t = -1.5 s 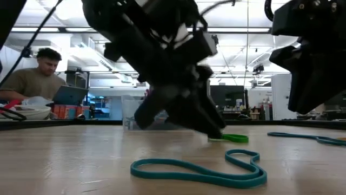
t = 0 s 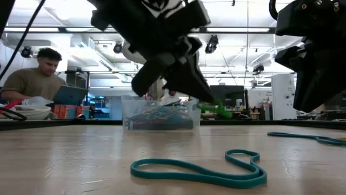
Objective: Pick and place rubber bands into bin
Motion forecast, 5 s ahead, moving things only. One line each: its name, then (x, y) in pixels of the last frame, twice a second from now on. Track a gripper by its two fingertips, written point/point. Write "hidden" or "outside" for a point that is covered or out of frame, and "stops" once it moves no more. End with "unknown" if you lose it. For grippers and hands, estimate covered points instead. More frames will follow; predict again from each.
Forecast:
green rubber band: (216, 110) (192, 102) (168, 94) (144, 86) (142, 109) (142, 113) stops
dark teal rubber band: (310, 139) (310, 139) (310, 139) (310, 139) (310, 139) (310, 139) (310, 139) (310, 139) (300, 136) (249, 118) (193, 87)
robot's left gripper: (209, 102)/(209, 102) (174, 77)/(174, 77) (141, 74)/(141, 74) (143, 78)/(143, 78) (144, 78)/(145, 83) (145, 73)/(146, 78) (144, 67)/(145, 72) (144, 67)/(145, 72) (144, 67)/(145, 72) stops
robot's right gripper: (303, 111)/(298, 110) (303, 112)/(298, 111) (298, 111)/(294, 110) (293, 109)/(289, 108) (297, 111)/(292, 109) (300, 127)/(297, 125) (280, 136)/(278, 134) (289, 145)/(287, 143) (276, 139)/(276, 139) (227, 95)/(227, 95) (184, 51)/(184, 51)

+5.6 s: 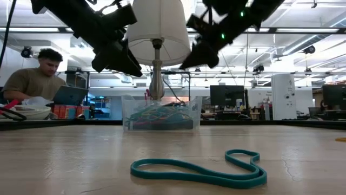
dark teal rubber band: (174, 91) (173, 100) (174, 104) (174, 105) hidden hidden (174, 105) (174, 105) hidden hidden (174, 105)
teal rubber band: (201, 170) (201, 170) (201, 170) (201, 170) (201, 170) (201, 170) (201, 170) (201, 169) (202, 169) (198, 165) (200, 142)
robot's left gripper: (139, 68)/(140, 73) (139, 68)/(140, 73) (141, 74)/(139, 78) (163, 61)/(156, 62) (207, 106)/(199, 109) (225, 123)/(213, 126) (248, 96)/(233, 97) (261, 129)/(247, 135) (241, 149)/(230, 156) (227, 155)/(227, 155) (228, 109)/(228, 109)
robot's right gripper: (179, 67)/(179, 67) (179, 86)/(179, 86) (177, 84)/(177, 82) (199, 56)/(197, 56) (251, 32)/(245, 36) (269, 30)/(262, 34) (269, 34)/(262, 39) stops

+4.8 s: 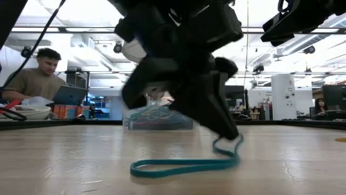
teal rubber band: (191, 160) (204, 113) (181, 72) (161, 92) (156, 102) (154, 109) (154, 112) stops
robot's left gripper: (230, 138)/(230, 138) (212, 74)/(212, 74) (183, 26)/(183, 26) (162, 62)/(162, 62) (152, 82)/(152, 82) (151, 83)/(150, 85) (136, 59)/(136, 60) (117, 40)/(115, 40) (113, 43)/(110, 43) (109, 33)/(104, 33) (88, 15)/(81, 13)
robot's right gripper: (269, 36)/(263, 40) (269, 38)/(263, 42) (269, 39)/(263, 42) (268, 40)/(263, 43) (268, 40)/(263, 43) (268, 40)/(263, 43) (300, 78)/(294, 82) (326, 115)/(320, 118) outside/(341, 142) outside outside

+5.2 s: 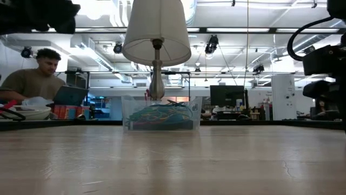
yellow rubber band: hidden hidden (239, 56) (207, 43) (171, 48) (157, 78) (156, 98) (148, 116) (146, 119) stops
robot's left gripper: (81, 11)/(74, 8) (75, 6)/(68, 3) (75, 7)/(68, 4) (75, 7)/(68, 4) (75, 7)/(68, 4) (75, 8)/(68, 5) (76, 9)/(69, 6) (76, 9)/(69, 6) (86, 26)/(83, 25) (86, 38)/(82, 37) (85, 40)/(80, 39)
robot's right gripper: outside (333, 135)/(333, 135) (260, 65)/(260, 65) (198, 6)/(198, 6) (170, 8)/(170, 8) (153, 52)/(153, 52) (155, 80)/(155, 80) (156, 78)/(156, 79) (192, 46)/(188, 50) (242, 38)/(237, 41) (263, 46)/(256, 49)

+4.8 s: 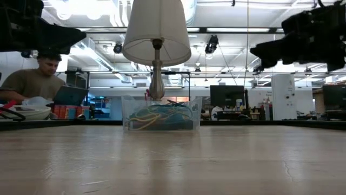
robot's left gripper: (85, 41)/(81, 40) (84, 40)/(79, 38) (83, 39)/(78, 38) (77, 43)/(71, 42) (74, 29)/(67, 28) (82, 42)/(76, 41) (89, 59)/(86, 59) (90, 68)/(87, 68) (87, 54)/(83, 54) stops
robot's right gripper: (253, 46)/(248, 49) (272, 31)/(263, 34) (286, 20)/(278, 23) (293, 24)/(284, 27) (293, 22)/(285, 25) (292, 24)/(285, 26) (278, 43)/(274, 44) (277, 47)/(273, 48) stops

